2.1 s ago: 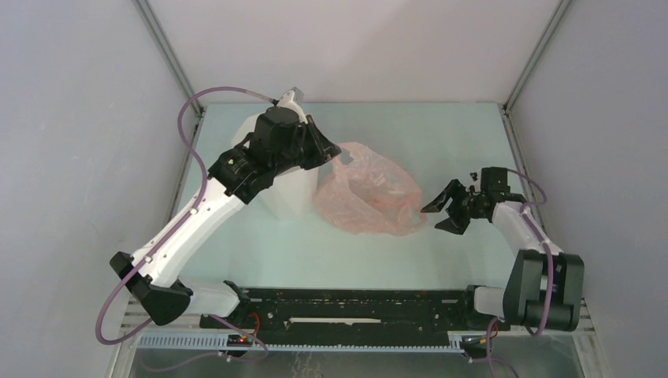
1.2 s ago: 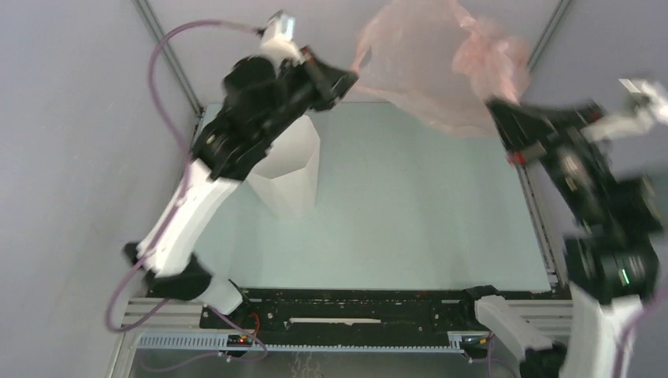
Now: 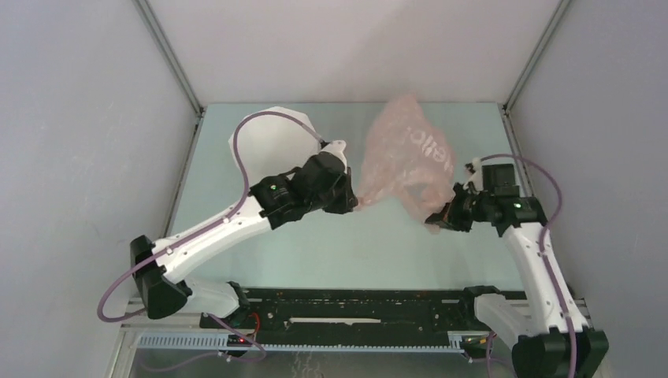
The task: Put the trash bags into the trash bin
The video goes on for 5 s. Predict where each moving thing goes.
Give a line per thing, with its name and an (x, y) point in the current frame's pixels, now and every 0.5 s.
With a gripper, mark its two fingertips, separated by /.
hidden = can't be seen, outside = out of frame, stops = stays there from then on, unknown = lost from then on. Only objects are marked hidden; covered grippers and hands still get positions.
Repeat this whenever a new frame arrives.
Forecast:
pink plastic trash bag: (408, 160) (413, 119) (396, 194) (406, 170) (384, 221) (384, 252) (400, 223) (411, 207) (431, 210) (439, 173) (427, 139)
white faceted trash bin: (277, 162) (277, 162) (277, 162) (277, 162) (277, 162) (277, 162) (277, 162) (277, 162) (277, 162) (308, 172) (350, 196)
robot's left gripper: (355, 199)/(355, 199) (340, 103)/(340, 103) (377, 120)/(377, 120) (347, 215)/(347, 215) (384, 167)/(384, 167) (409, 174)/(409, 174) (418, 169)/(418, 169) (279, 143)/(307, 136) (230, 170)/(252, 156) (257, 167)/(257, 167) (309, 181)/(309, 181)
robot's right gripper: (428, 220)/(428, 220) (454, 136)/(454, 136) (440, 130)/(440, 130) (429, 229)/(429, 229) (419, 196)/(419, 196) (398, 197)/(409, 192) (392, 182)/(393, 182) (411, 178)/(411, 178) (436, 166)/(436, 166) (458, 139)/(458, 139) (423, 77)/(423, 77)

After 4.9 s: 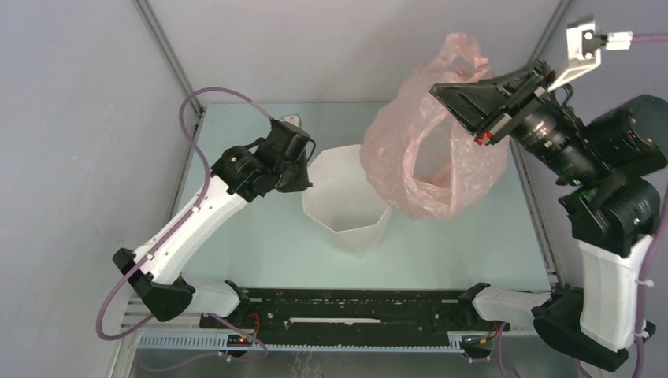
pink plastic trash bag: (434, 139) (382, 141) (382, 155) (375, 174) (360, 182) (370, 168) (374, 164) (374, 165) (362, 162) (360, 162) (364, 166)
white faceted trash bin: (349, 196) (358, 196) (357, 196) (357, 196) (357, 195) (357, 190) (357, 189) stops
robot's left gripper: (306, 182)/(306, 182) (309, 171)/(324, 168) (275, 163)/(301, 159) (359, 120)/(381, 107) (335, 180)/(359, 177) (331, 159)/(360, 155) (276, 159)/(302, 154) (344, 174)/(355, 174) (306, 169)/(330, 168) (303, 153)/(325, 154) (342, 155)/(344, 154)
robot's right gripper: (433, 83)/(433, 83) (400, 107)/(400, 107) (394, 135)/(394, 135) (367, 164)/(367, 164) (357, 155)/(357, 155) (389, 134)/(389, 134) (388, 141)/(388, 141) (368, 141)/(368, 141) (338, 139)/(338, 139) (328, 135)/(328, 135) (343, 140)/(351, 143)

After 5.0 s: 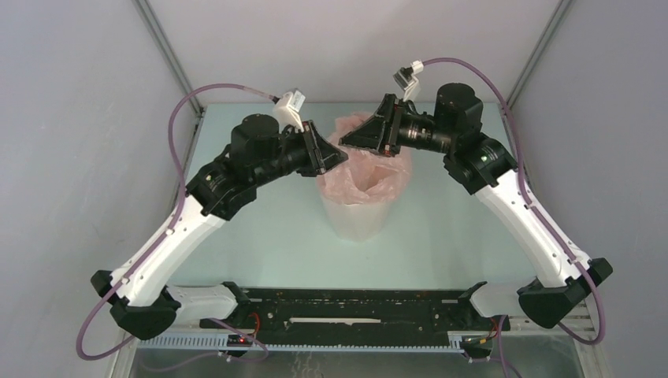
robot's left gripper: (343, 155)/(346, 155) (313, 153)/(313, 153) (319, 154)/(319, 154) (337, 153)/(337, 153) (341, 150)/(341, 150) (334, 153)/(334, 153) (324, 158)/(327, 157) (280, 148)/(303, 134) (297, 134)/(328, 122) (305, 114)/(305, 114) (309, 153)/(309, 153)
robot's right gripper: (341, 140)/(348, 143) (401, 145)/(412, 147) (397, 145)/(411, 151) (370, 158)/(385, 162) (376, 131)/(400, 123) (348, 155)/(370, 132) (355, 139)/(356, 138) (348, 150)/(348, 150) (352, 150)/(352, 150) (383, 130)/(383, 130) (387, 158)/(387, 158)

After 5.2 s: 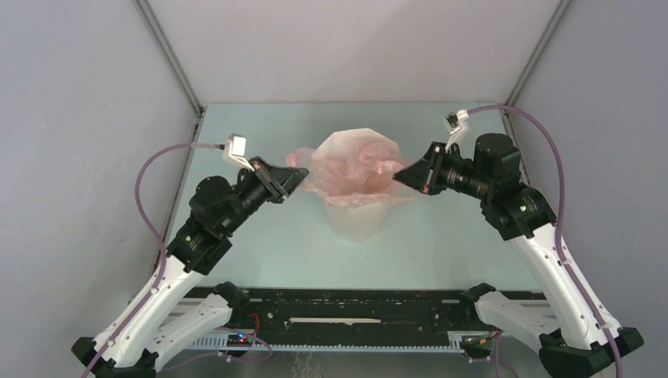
robot's left gripper: (308, 169)/(308, 169) (305, 202)/(305, 202) (309, 202)/(318, 199) (266, 198)/(291, 189) (288, 185)/(308, 175) (296, 179)/(302, 176) (293, 174)/(293, 174) (300, 176)/(300, 176) (310, 198)/(310, 198) (311, 199)/(311, 199) (317, 209)/(317, 209)
robot's right gripper: (395, 175)/(395, 175) (408, 199)/(409, 199) (412, 195)/(426, 197) (405, 178)/(433, 168) (362, 175)/(390, 155) (393, 145)/(393, 145) (401, 122)/(401, 122) (399, 128)/(401, 128) (410, 146)/(429, 155) (414, 166)/(428, 174) (407, 198)/(407, 198)

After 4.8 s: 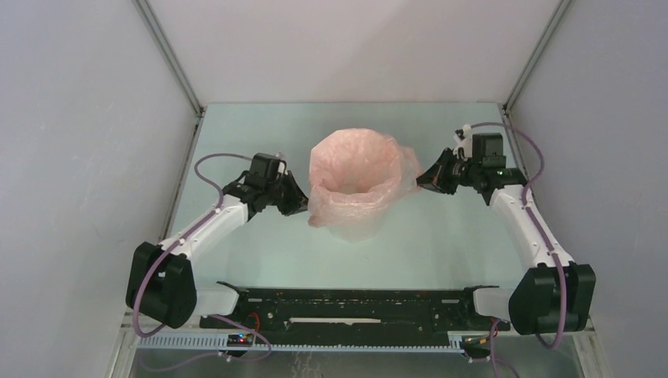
robot's left gripper: (314, 207)/(314, 207) (317, 208)/(317, 208) (305, 205)/(307, 205) (268, 210)/(291, 202) (289, 218)/(312, 208) (298, 219)/(321, 211) (301, 220)/(325, 212) (301, 219)/(325, 212) (290, 220)/(316, 214) (246, 211)/(276, 202) (143, 148)/(170, 135)
robot's right gripper: (414, 183)/(414, 183) (393, 210)/(393, 210) (397, 194)/(409, 200) (403, 149)/(428, 148) (338, 176)/(365, 163) (334, 167)/(363, 157) (335, 180)/(363, 172) (339, 197)/(365, 187) (337, 186)/(364, 176) (346, 146)/(379, 139) (505, 137)/(537, 136)

